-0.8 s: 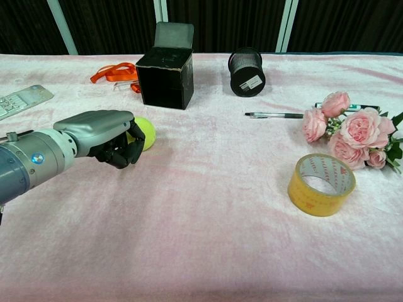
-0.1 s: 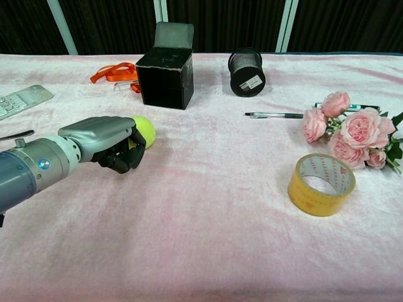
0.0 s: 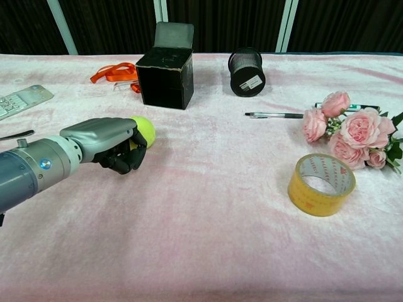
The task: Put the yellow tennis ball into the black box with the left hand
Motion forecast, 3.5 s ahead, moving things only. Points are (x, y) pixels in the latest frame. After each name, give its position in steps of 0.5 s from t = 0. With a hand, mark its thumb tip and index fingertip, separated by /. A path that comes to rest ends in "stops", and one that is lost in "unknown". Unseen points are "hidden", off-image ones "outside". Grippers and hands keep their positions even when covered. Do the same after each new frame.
yellow tennis ball: (139, 132) (143, 122) (151, 110) (161, 94) (167, 84) stops
five-fingered robot hand: (127, 164)/(135, 169) (140, 156)/(146, 162) (151, 141)/(156, 148) (161, 114)/(164, 121) (166, 110)/(171, 116) (166, 113)/(171, 119) (166, 117)/(174, 122) (173, 124)/(188, 128)

